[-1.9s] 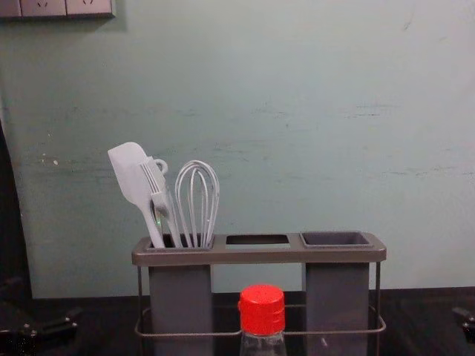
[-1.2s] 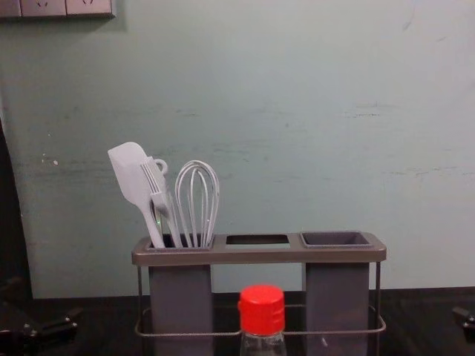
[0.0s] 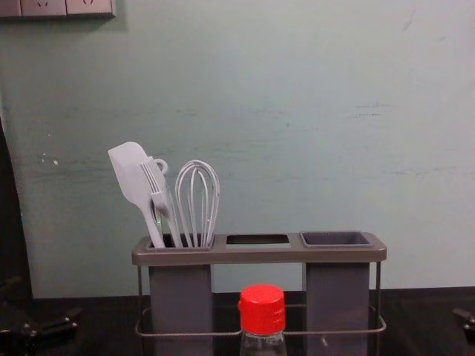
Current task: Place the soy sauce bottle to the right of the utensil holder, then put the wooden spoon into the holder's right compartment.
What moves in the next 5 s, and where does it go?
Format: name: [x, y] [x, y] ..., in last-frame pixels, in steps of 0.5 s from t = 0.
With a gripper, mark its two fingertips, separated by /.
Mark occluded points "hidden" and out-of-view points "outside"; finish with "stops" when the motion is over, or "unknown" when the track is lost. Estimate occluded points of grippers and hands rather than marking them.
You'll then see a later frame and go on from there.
soy sauce bottle with red cap: [263, 355] [263, 355] [263, 355] [263, 355] [263, 355] [263, 355] [263, 355] [263, 352] [295, 331] [405, 325] [468, 317]
right gripper: [457, 314]/[474, 283] [467, 324]/[474, 289] [392, 335]/[428, 292] [317, 345]/[382, 295] [254, 332]/[325, 287] [217, 328]/[288, 288] [220, 320]/[275, 289] [234, 311]/[275, 292] [269, 262]/[318, 254] [384, 251]/[435, 248] [448, 247]/[474, 245]

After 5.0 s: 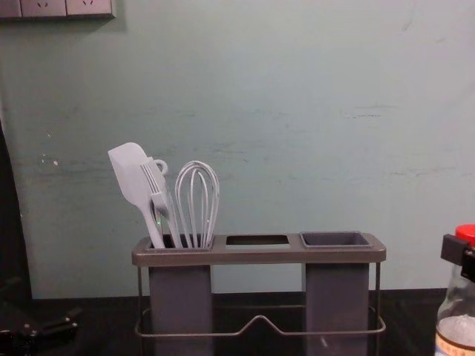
soy sauce bottle with red cap: [468, 317] [453, 305] [440, 299] [429, 301] [418, 302] [411, 303] stops
right gripper: [448, 247]/[474, 245] [437, 235]/[472, 233] [427, 229]/[466, 227] [419, 233]/[455, 229] [411, 237]/[443, 231] [396, 249]/[431, 239] [370, 274]/[418, 256] [345, 298]/[404, 273] [345, 321]/[398, 301] [351, 343]/[393, 332] [348, 355]/[387, 352]

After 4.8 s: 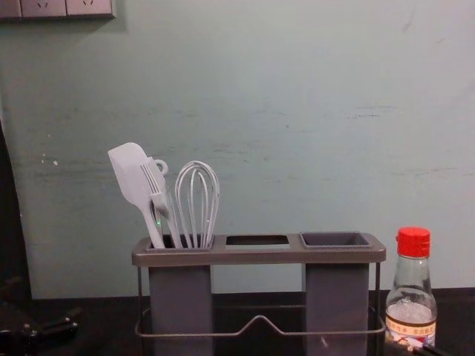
right gripper: [355, 355]/[390, 351] [337, 355]/[382, 353] [319, 355]/[373, 355] [310, 355]/[366, 355] [304, 355]/[360, 355] [300, 355]/[355, 355] [297, 355]/[353, 355] [297, 355]/[347, 355] [302, 355]/[351, 355] [323, 355]/[380, 355] [354, 320]/[420, 303]

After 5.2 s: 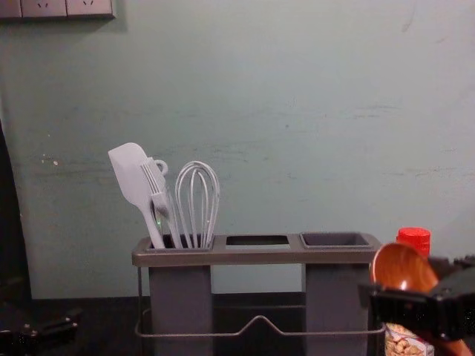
wooden spoon: [434, 323] [436, 286] [426, 257] [417, 228] [407, 199] [361, 127] [339, 126] [324, 141] [313, 160] [317, 191] [321, 222]
right gripper: [364, 295]/[432, 268] [367, 240]/[433, 211] [355, 202]/[421, 177] [343, 164]/[409, 142] [331, 126]/[396, 107] [295, 54]/[359, 38] [280, 54]/[341, 38] [270, 70]/[327, 56] [263, 89]/[316, 75] [269, 116]/[322, 101] [274, 144]/[327, 128]

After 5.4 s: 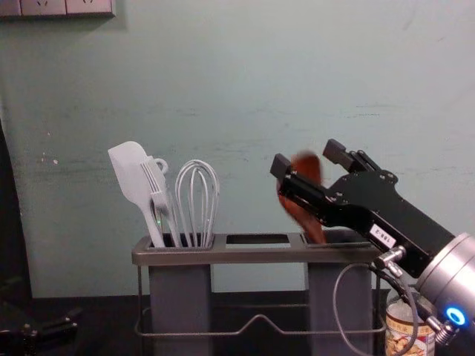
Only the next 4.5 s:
wooden spoon: [324, 247] [321, 256] stops
right gripper: [278, 165]/[331, 149] [280, 119]/[338, 101] [336, 80]/[394, 62] [402, 122]/[448, 106] [444, 208]/[474, 192] [436, 265]/[474, 245] stops

